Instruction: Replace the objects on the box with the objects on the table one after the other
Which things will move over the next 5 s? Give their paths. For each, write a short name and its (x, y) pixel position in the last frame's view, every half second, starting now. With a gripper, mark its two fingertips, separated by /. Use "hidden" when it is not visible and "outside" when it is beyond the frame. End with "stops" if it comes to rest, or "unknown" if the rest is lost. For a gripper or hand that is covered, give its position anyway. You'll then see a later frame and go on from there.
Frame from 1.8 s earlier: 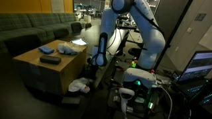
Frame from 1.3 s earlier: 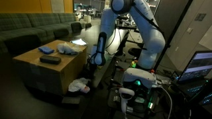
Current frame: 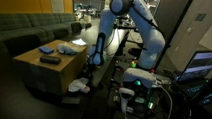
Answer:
small dark green block: (89, 76) (89, 76) (90, 73) (92, 71) (95, 65) (93, 54) (85, 44) (74, 40) (63, 44) stops
gripper: (91, 73)/(88, 77) (90, 75)/(88, 78) (91, 74)/(89, 77) (96, 71)/(93, 74) (99, 66)/(96, 69) (98, 55)/(95, 58) (91, 44)/(86, 46) (78, 39)/(72, 41) (67, 44)/(61, 47) (64, 45)/(58, 48) (66, 43)/(60, 46)

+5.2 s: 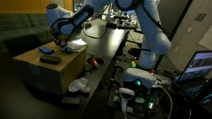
blue sponge: (46, 50) (46, 50) (46, 50) (46, 50) (46, 50) (46, 50) (46, 50) (46, 49) (46, 47) (47, 47) (51, 47)
gripper: (66, 44)/(61, 46) (67, 43)/(58, 47) (63, 38)/(54, 42) (57, 35)/(46, 39) (49, 39)/(37, 42) (50, 45)/(38, 48) (53, 50)/(42, 54) (53, 50)/(44, 54) (52, 51)/(48, 52) (52, 51)/(51, 51) (55, 51)/(53, 52)

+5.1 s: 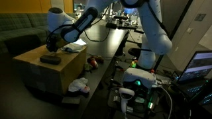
blue sponge: (51, 47) (63, 46) (74, 50) (83, 58) (89, 65) (89, 69) (88, 72) (88, 74) (88, 74) (88, 74) hidden
gripper: (56, 51)/(54, 52) (67, 50)/(66, 51) (83, 53)/(82, 54) (94, 60)/(93, 61) (95, 69)/(94, 70) (92, 71)/(91, 72) (89, 71)/(87, 74) (88, 70)/(83, 75) (86, 75)/(81, 81) (84, 79)/(80, 85) (84, 80)/(79, 86)

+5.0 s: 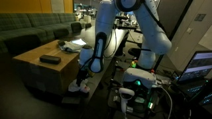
white plastic bag with red print: (79, 86) (79, 85) (80, 85) (81, 83) (85, 76) (85, 63) (78, 46) (66, 38) (56, 42) (52, 47) (50, 48)
gripper: (84, 80)/(79, 86) (83, 82)/(78, 88) (83, 82)/(79, 88) (82, 84)/(81, 85) (86, 78)/(85, 78) (86, 65)/(85, 65) (80, 46)/(79, 46) (66, 36)/(65, 36) (56, 41)/(55, 41) (54, 46)/(53, 47) (56, 45)/(50, 47)

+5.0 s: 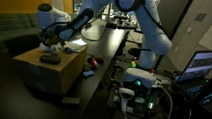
long black eraser block: (50, 60) (50, 60) (50, 60) (50, 60) (50, 60) (50, 60) (51, 60) (51, 60) (51, 60) (52, 60) (53, 55)
gripper: (56, 45)/(50, 47) (54, 41)/(43, 44) (56, 47)/(44, 50) (63, 52)/(55, 56) (65, 55)/(58, 60) (63, 57)/(56, 63) (59, 56)/(54, 63) (57, 52)/(52, 60) (57, 56)/(52, 63) (56, 58)/(53, 62) (57, 55)/(54, 59)

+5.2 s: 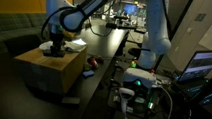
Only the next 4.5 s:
long black eraser block: (54, 54) (66, 59) (79, 64) (84, 70) (84, 75) (83, 81) (82, 85) (82, 85) (82, 85) hidden
gripper: (58, 53)/(56, 57) (72, 53)/(70, 57) (86, 60)/(84, 64) (88, 67)/(86, 71) (87, 74)/(85, 78) (86, 76)/(83, 81) (85, 76)/(80, 83) (83, 81)/(79, 89) (81, 89)/(76, 98) (78, 96)/(73, 106)

